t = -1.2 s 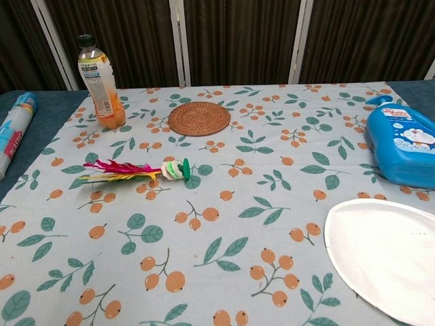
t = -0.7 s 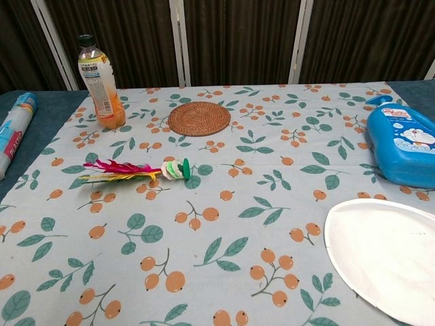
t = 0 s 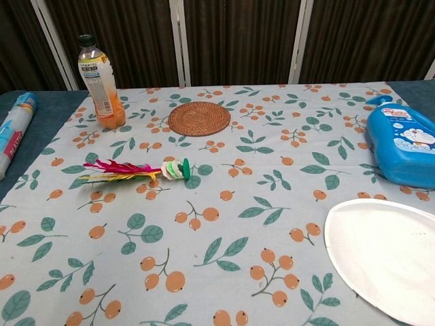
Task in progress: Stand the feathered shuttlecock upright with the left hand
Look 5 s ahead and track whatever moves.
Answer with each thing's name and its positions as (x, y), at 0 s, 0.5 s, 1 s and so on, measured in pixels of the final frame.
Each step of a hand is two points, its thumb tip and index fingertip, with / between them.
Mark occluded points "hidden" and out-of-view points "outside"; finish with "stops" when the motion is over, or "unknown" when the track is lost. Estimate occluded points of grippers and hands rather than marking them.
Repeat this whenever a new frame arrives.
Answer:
colorful feathered shuttlecock: (138, 171) (138, 171) (138, 171) (138, 171) (138, 171) (139, 171) (143, 164) (145, 144) (133, 120) (133, 126) (131, 141)
left five-fingered robot hand: outside outside (53, 159)/(58, 150) (72, 165)/(75, 158) (88, 167)/(90, 161) (91, 167)/(91, 163) (97, 151)/(97, 147) (110, 116)/(112, 112) (124, 81)/(127, 75) (122, 86)/(125, 79) (123, 96)/(132, 80)

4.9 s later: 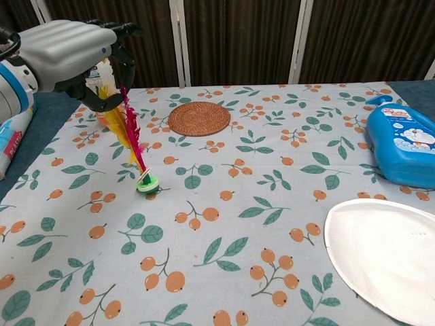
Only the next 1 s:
left five-fingered robot hand: (122, 96)/(126, 90) (128, 94)/(155, 38) (69, 68)/(78, 0)

